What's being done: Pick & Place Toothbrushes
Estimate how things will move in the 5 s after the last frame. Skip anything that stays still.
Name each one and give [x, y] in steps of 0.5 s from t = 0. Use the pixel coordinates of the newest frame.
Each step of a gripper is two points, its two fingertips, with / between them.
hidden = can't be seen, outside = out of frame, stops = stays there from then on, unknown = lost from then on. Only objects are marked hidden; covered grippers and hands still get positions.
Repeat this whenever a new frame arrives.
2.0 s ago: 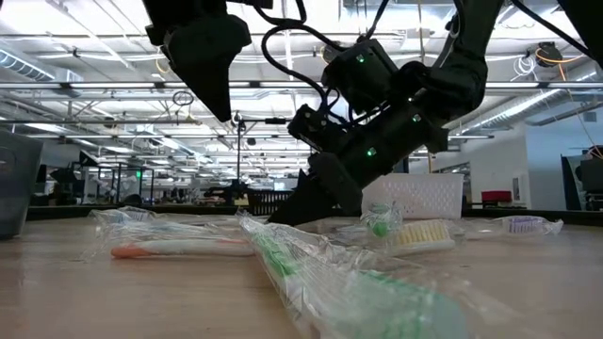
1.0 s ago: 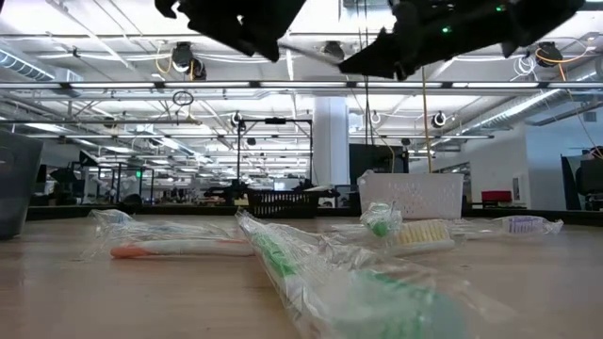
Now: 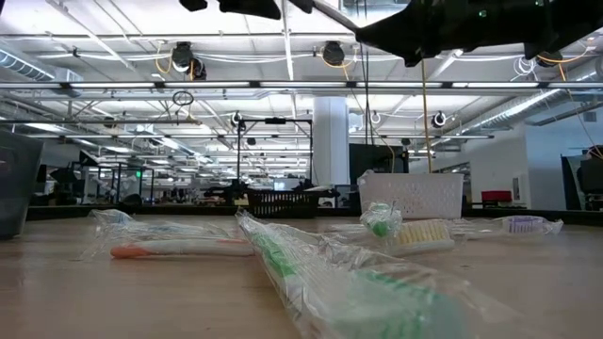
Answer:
wrapped pale toothbrush: [320, 8] [324, 4] [340, 5] hidden hidden hidden hidden hidden hidden hidden [224, 5]
robot's left gripper: [281, 16]/[309, 10] outside outside outside outside outside outside outside outside outside outside
robot's right gripper: [358, 34]/[357, 35] [358, 29]/[358, 30] [358, 27]/[358, 28] [359, 3]/[358, 4] outside outside outside outside outside outside [379, 3]/[376, 13]

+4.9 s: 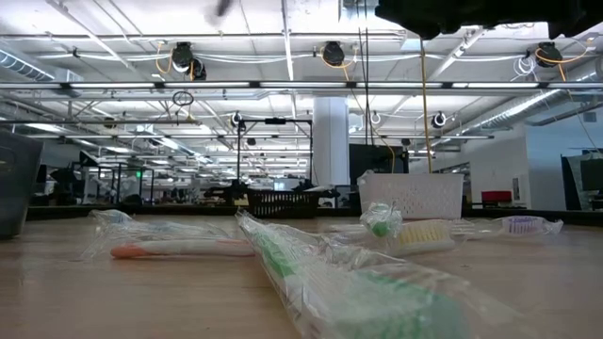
wrapped pale toothbrush: [224, 5] hidden hidden [3, 115] [5, 124] hidden hidden hidden hidden hidden hidden
wrapped purple toothbrush: [449, 229] [449, 229] [449, 229] [449, 229] [449, 229] [449, 229] [449, 229] [449, 229] [449, 229] [449, 229] [435, 229]
gray plastic bin: [16, 183] [16, 183] [16, 183] [16, 183] [16, 183] [16, 183] [16, 183] [28, 183] [54, 181] stops
robot's left gripper: outside outside outside outside outside outside outside outside [101, 151]/[101, 156] [67, 146]/[66, 150] [94, 111]/[99, 112]
robot's right gripper: [379, 3]/[376, 12] [379, 5]/[376, 14] [379, 6]/[376, 14] [379, 6]/[376, 15] [379, 8]/[376, 17] [379, 10]/[376, 18] [395, 69]/[389, 76] [448, 150]/[430, 154] [496, 214]/[469, 214] [502, 247]/[475, 242] [484, 245]/[482, 245]

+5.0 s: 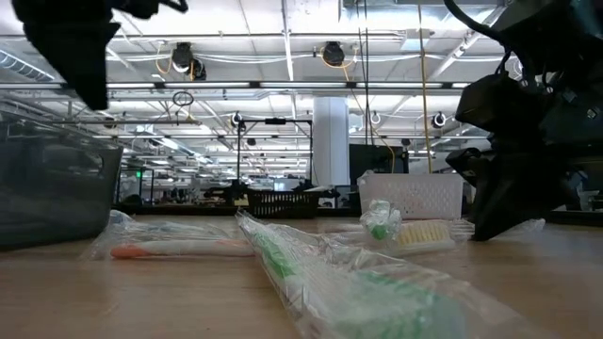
wrapped purple toothbrush: [435, 229] [401, 158] [394, 88] [394, 18] [394, 4] [392, 4] [389, 6] [366, 8] [296, 18] [194, 41] [93, 50]
wrapped green toothbrush: [381, 225] [379, 204] [375, 208] [370, 218] stops
robot's left gripper: [94, 111]/[99, 112] [173, 61]/[183, 57] [219, 17]/[230, 11] outside outside outside outside outside outside [223, 9]/[224, 8] [146, 38]/[146, 37]
robot's right gripper: [484, 245]/[482, 245] [438, 178]/[437, 178] [393, 69]/[393, 69] [387, 2]/[387, 2] outside outside [381, 1]/[380, 2] [381, 7]/[379, 14] [383, 7]/[378, 19] stops

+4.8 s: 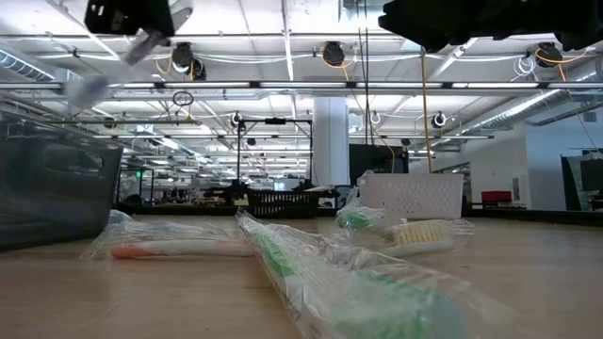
wrapped purple toothbrush: [132, 55] [47, 48] [11, 64] hidden hidden hidden hidden hidden hidden hidden hidden
robot's left gripper: [176, 40]/[176, 39] [44, 57]/[45, 57] outside outside outside outside outside outside [138, 97]/[138, 84] [200, 94]/[203, 84] [216, 92]/[220, 83]
robot's right gripper: [383, 10]/[378, 22] [383, 10]/[378, 22] [383, 11]/[379, 22] [383, 12]/[379, 23] [383, 15]/[379, 26] [383, 15]/[379, 26] [383, 15]/[379, 26] [383, 21]/[379, 31] [421, 89]/[400, 97] [414, 182]/[387, 176] [414, 233]/[382, 220]

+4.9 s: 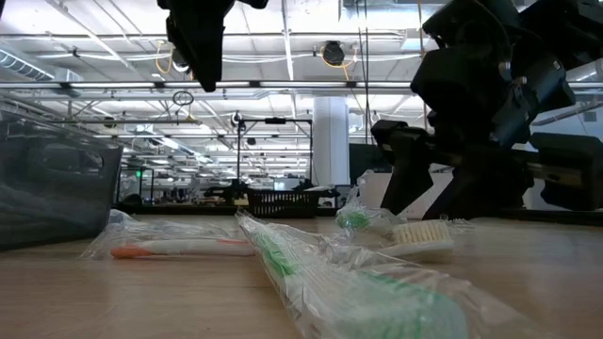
wrapped green toothbrush: [369, 220] [366, 221] [345, 220] [329, 113] [321, 100] [313, 86] [303, 86] [282, 104] [276, 125] [288, 152] [286, 156]
wrapped green toothbrush: [341, 285] [341, 285] [203, 229] [181, 269] stops
robot's left gripper: [211, 93]/[215, 84] [223, 91]/[226, 82] [228, 90]/[232, 82] [278, 73]/[285, 59] [294, 80]/[306, 61] [293, 91]/[300, 81] [291, 96]/[293, 94] [270, 110]/[273, 111] [276, 134]/[278, 135] [287, 158]/[290, 159] [285, 159]/[287, 159]
robot's right gripper: [415, 227]/[383, 214] [409, 255]/[392, 247] [395, 231]/[395, 231] [372, 128]/[372, 128] [361, 111]/[361, 111] [352, 93]/[352, 93] [352, 93]/[351, 93] [354, 98]/[349, 93] [372, 108]/[364, 103] stops

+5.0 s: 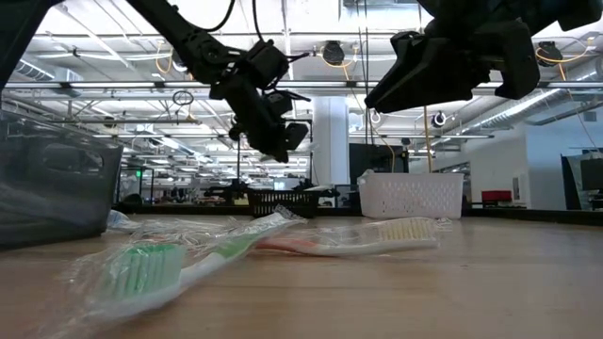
wrapped green toothbrush: [286, 156] [290, 171] [294, 186] [290, 201] stops
wrapped green toothbrush: [181, 269] [181, 269] [181, 269] [181, 269] [181, 269] [181, 269] [181, 269] [181, 269] [182, 269] [188, 264] [196, 260]
wrapped orange toothbrush: [284, 243] [284, 243] [284, 243] [284, 243] [284, 243] [284, 243] [284, 243] [284, 243] [283, 243] [280, 239] [275, 230]
robot's left gripper: [285, 159]/[287, 159] [287, 159]/[290, 160] [282, 188]/[291, 192] [282, 169]/[292, 172] [291, 151]/[297, 147] [280, 150]/[285, 144] [279, 145]/[285, 139] [267, 141]/[269, 128] [214, 182]/[203, 172] [205, 243]/[197, 249] [200, 227]/[200, 228]
robot's right gripper: [376, 106]/[369, 103] [376, 106]/[369, 103] [377, 106]/[369, 103] [375, 108]/[368, 105] [375, 110]/[368, 108] [385, 120]/[373, 122] [385, 171]/[369, 173] [394, 193]/[376, 194] [371, 121]/[356, 126] [370, 107]/[355, 112] [371, 110]/[356, 114]

